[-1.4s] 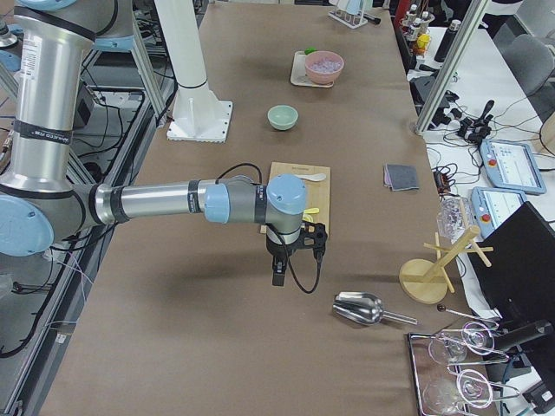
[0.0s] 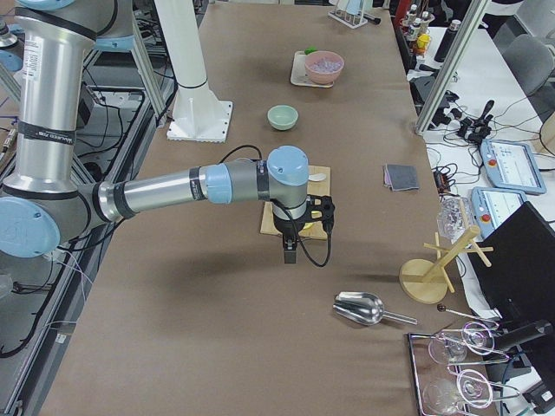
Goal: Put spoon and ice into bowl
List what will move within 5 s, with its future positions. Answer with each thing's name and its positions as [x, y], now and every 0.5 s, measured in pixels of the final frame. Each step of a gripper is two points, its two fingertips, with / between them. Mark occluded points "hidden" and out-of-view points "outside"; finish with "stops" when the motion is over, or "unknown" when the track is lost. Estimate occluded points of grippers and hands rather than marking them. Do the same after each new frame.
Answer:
robot's left gripper: outside outside outside outside [336, 15]/[328, 21] [331, 41]/[323, 47] [326, 55]/[319, 63] [323, 62]/[318, 69] stops
robot's right gripper: [290, 232]/[291, 260] [305, 211]/[310, 238] [315, 204]/[322, 231] [318, 192]/[327, 217] [318, 157]/[326, 179] [313, 149]/[318, 169] [311, 148]/[314, 168] stops

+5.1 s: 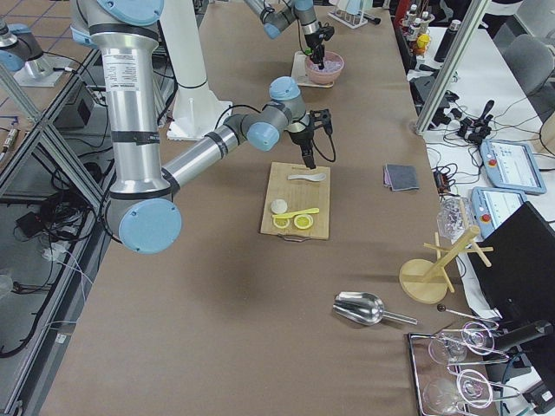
robot's left gripper: [323, 67]/[321, 68] [322, 66]/[322, 66] [325, 62]/[319, 68] [329, 57]/[323, 65] [333, 56]/[327, 65] [334, 58]/[329, 67] [333, 59]/[328, 67] [331, 60]/[326, 68] [330, 62]/[327, 68] stops

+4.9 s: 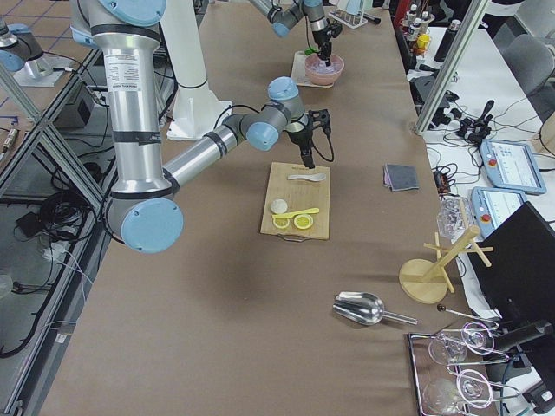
robot's left gripper: [329, 64]/[329, 65] [328, 64]/[328, 64] [330, 58]/[325, 64] [328, 56]/[323, 63] [327, 58]/[323, 64] [326, 60]/[323, 64] [325, 61]/[323, 63] [324, 54]/[322, 56] [317, 67]/[317, 68] [293, 97]/[292, 99] [280, 109]/[279, 111]

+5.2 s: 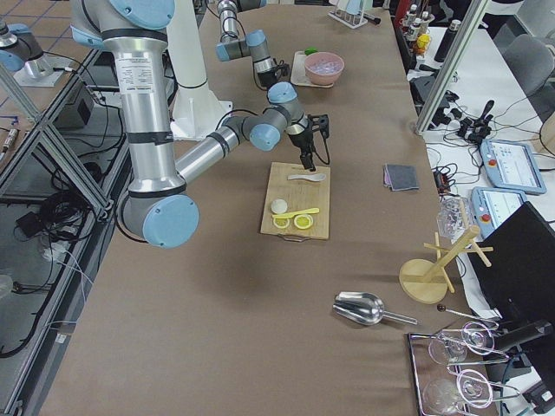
white spoon: [308, 177] [308, 177] [308, 177] [308, 177] [308, 177] [308, 177] [308, 177] [308, 177] [308, 173] [309, 169] [310, 164]
robot's left gripper: [280, 110]/[278, 112] [281, 104]/[278, 107] [301, 75]/[299, 78] [324, 33]/[319, 36] [326, 12]/[319, 18] stops
robot's right gripper: [314, 152]/[313, 170] [314, 151]/[314, 169] [314, 154]/[314, 171] [308, 158]/[308, 174] [301, 163]/[301, 177] [298, 167]/[297, 176] [297, 170]/[297, 178] [297, 174]/[297, 181] [298, 175]/[297, 181] [298, 177]/[298, 180] [298, 166]/[298, 169]

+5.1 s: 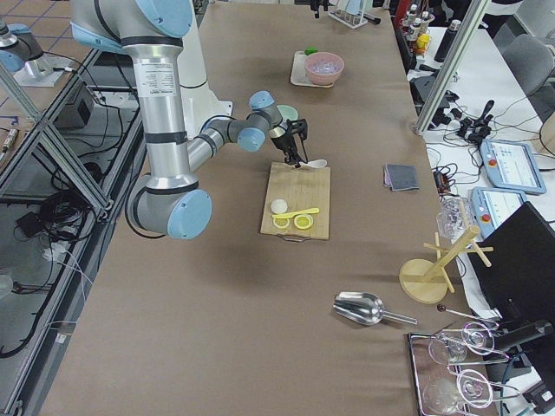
white spoon: [310, 164] [304, 142] [297, 123] [286, 112] [277, 119] stops
robot's left gripper: [326, 9]/[318, 16] [326, 10]/[318, 17] [326, 10]/[318, 17] [326, 11]/[318, 18] [325, 13]/[318, 20] [325, 12]/[318, 19] outside/[319, 5] outside outside outside outside
robot's right gripper: [299, 164]/[298, 167] [294, 144]/[294, 147] [288, 125]/[290, 127] [277, 116]/[279, 118] [273, 109]/[279, 113] [296, 105]/[304, 115] [333, 130]/[338, 146] [346, 181]/[354, 200] [332, 235]/[341, 259] [303, 272]/[307, 300] [295, 265]/[296, 294]

